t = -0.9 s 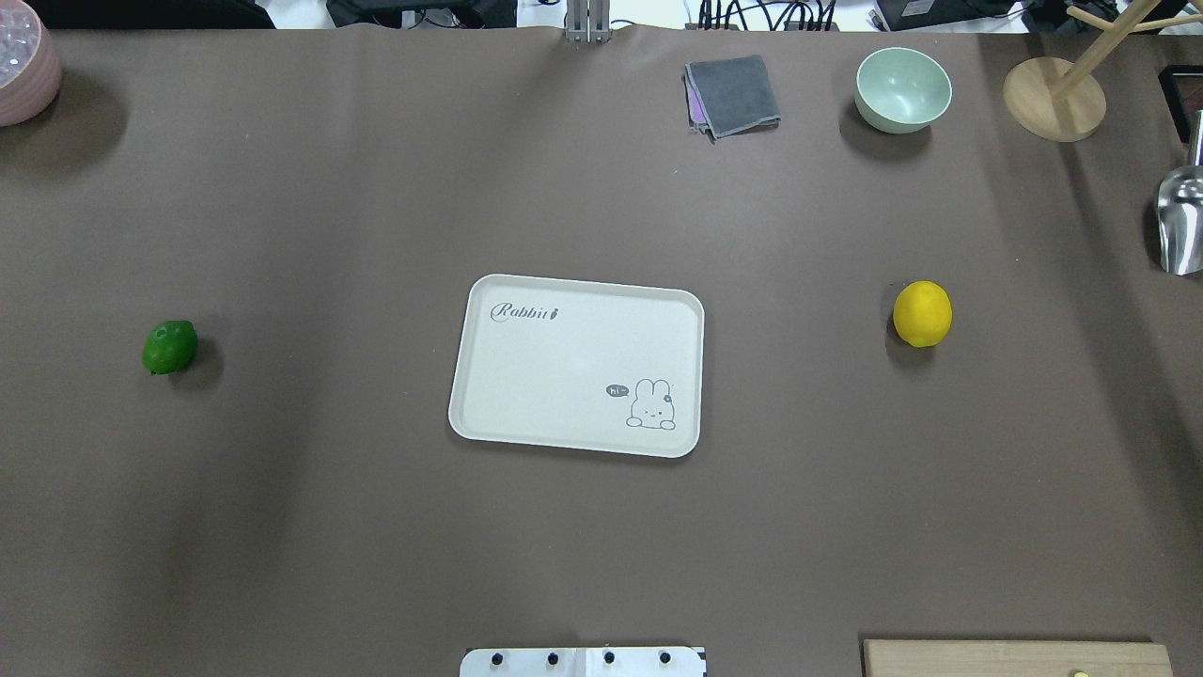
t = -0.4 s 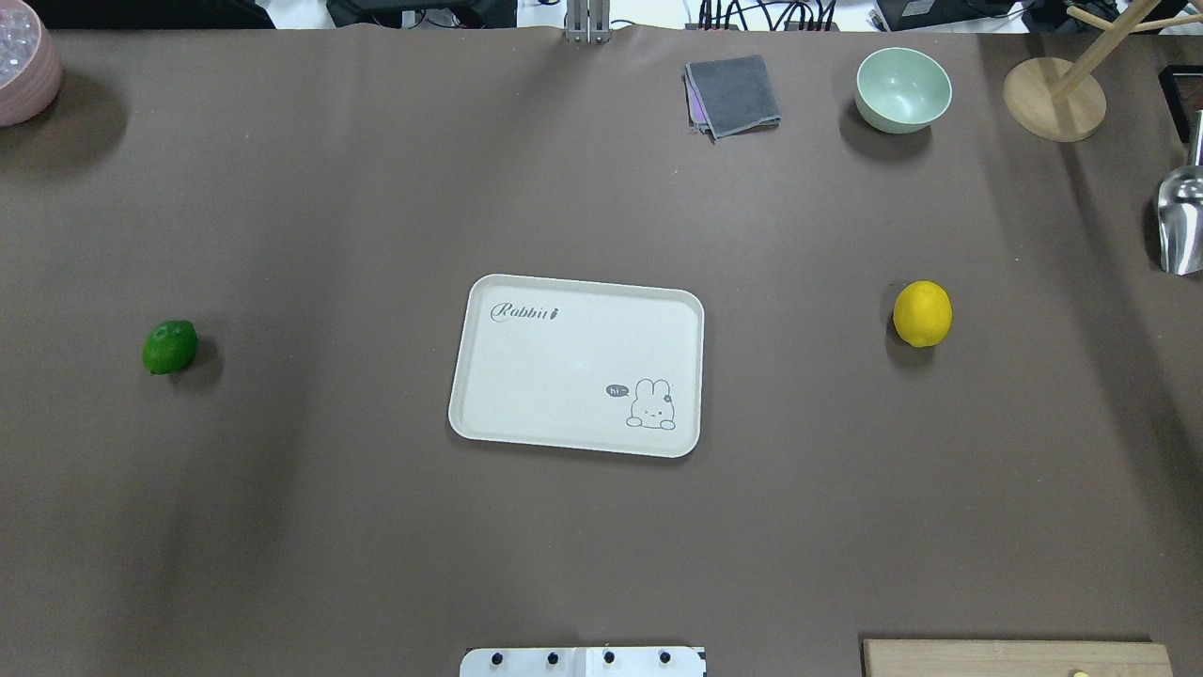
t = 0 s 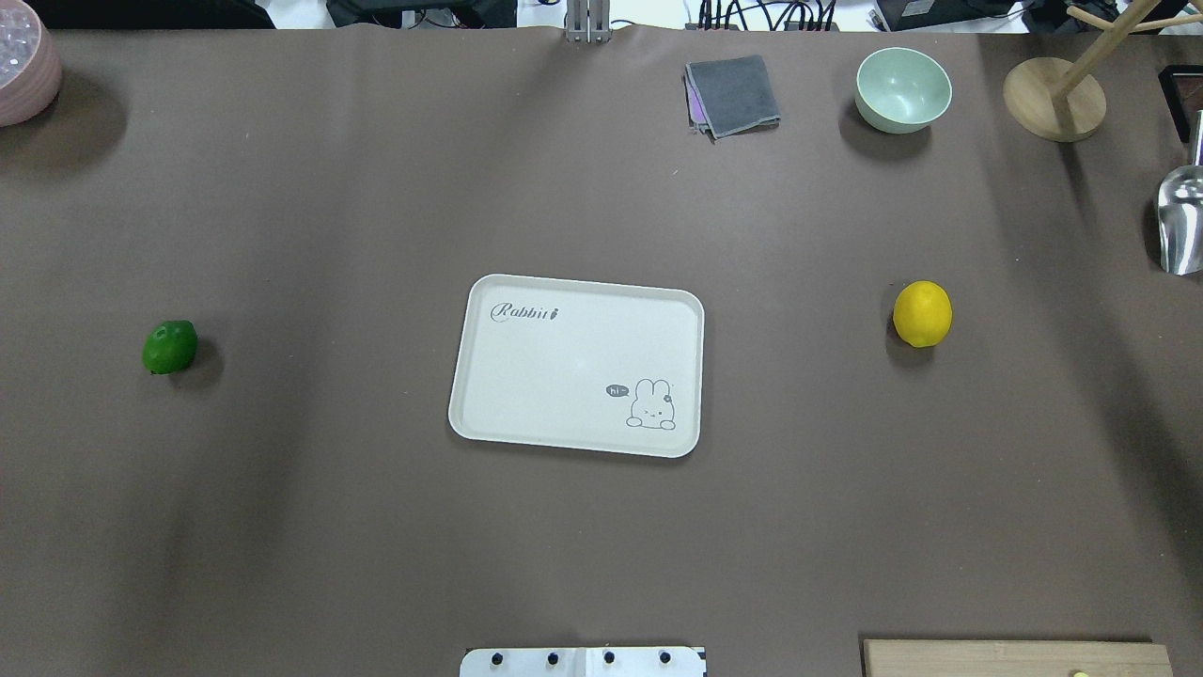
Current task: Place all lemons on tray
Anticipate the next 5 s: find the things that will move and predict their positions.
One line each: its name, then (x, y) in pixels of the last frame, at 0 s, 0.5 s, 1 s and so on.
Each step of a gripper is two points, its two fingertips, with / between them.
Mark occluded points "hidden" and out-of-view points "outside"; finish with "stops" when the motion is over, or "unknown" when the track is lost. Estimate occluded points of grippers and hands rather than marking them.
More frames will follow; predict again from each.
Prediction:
yellow lemon: (921, 314) (921, 314) (921, 314) (921, 314) (921, 314) (921, 314) (920, 315) (905, 315) (859, 294) (755, 276) (697, 325)
robot's left gripper: outside outside outside outside outside/(31, 247) (76, 264)/(153, 263) (117, 290)/(189, 293) (132, 312)/(202, 319) (133, 325)/(201, 334) (127, 333)/(195, 342) (138, 348)/(200, 353)
robot's right gripper: outside (1112, 262)/(1182, 263) (989, 260)/(1057, 261) (903, 285)/(967, 280) (885, 300)/(947, 293) (897, 295)/(959, 289) (884, 310)/(944, 303) (884, 318)/(929, 312) (828, 288)/(873, 281) (720, 276)/(763, 263) (664, 332)/(705, 313)

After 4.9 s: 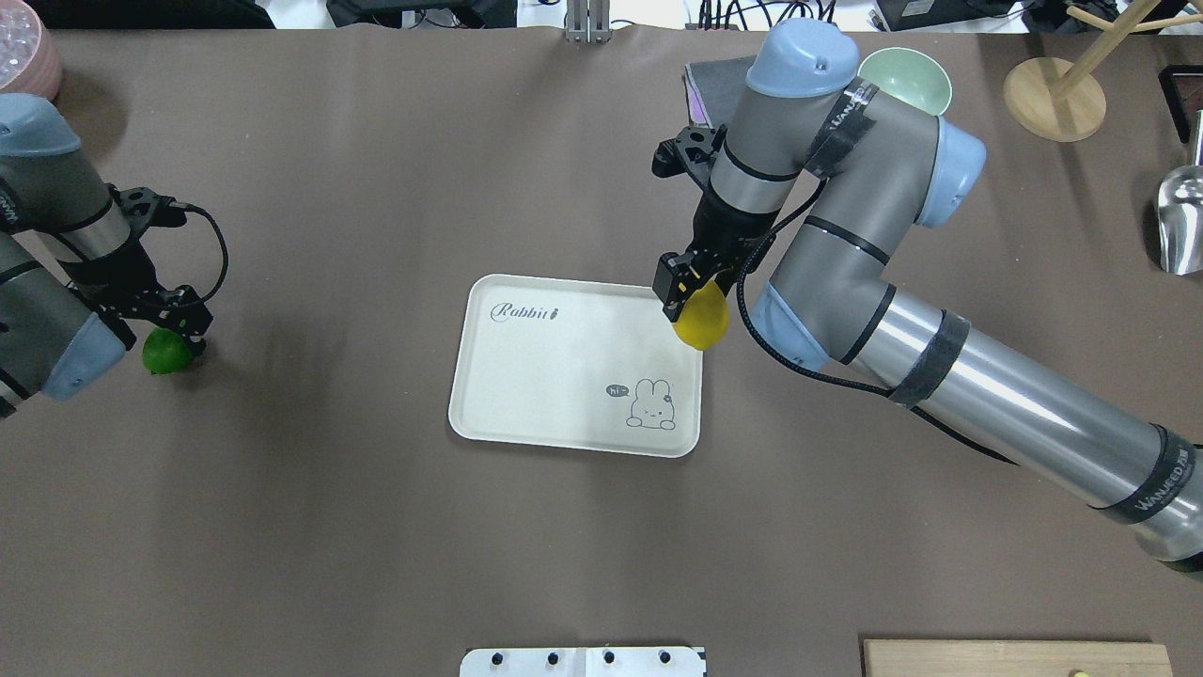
yellow lemon: (701, 314) (687, 351) (671, 361) (663, 365) (671, 359) stops
green lemon: (169, 348) (166, 344) (191, 295) (250, 260) (369, 272) (445, 300) (521, 329) (553, 355) (556, 356) (550, 357) (546, 359)
robot's left gripper: (134, 344)/(198, 350) (154, 353)/(191, 354) (142, 299)/(181, 297) (230, 268)/(264, 271) (376, 275)/(406, 283) (504, 318)/(535, 328) (526, 344)/(559, 352) (507, 339)/(562, 354) (460, 265)/(516, 276) (311, 139)/(373, 166) (6, 116)/(91, 162)
robot's right gripper: (674, 314)/(716, 297) (657, 357)/(697, 336) (653, 372)/(691, 349) (647, 355)/(698, 325) (711, 295)/(760, 271) (819, 280)/(866, 259) (944, 257)/(996, 239) (1097, 225)/(1162, 221) outside outside outside

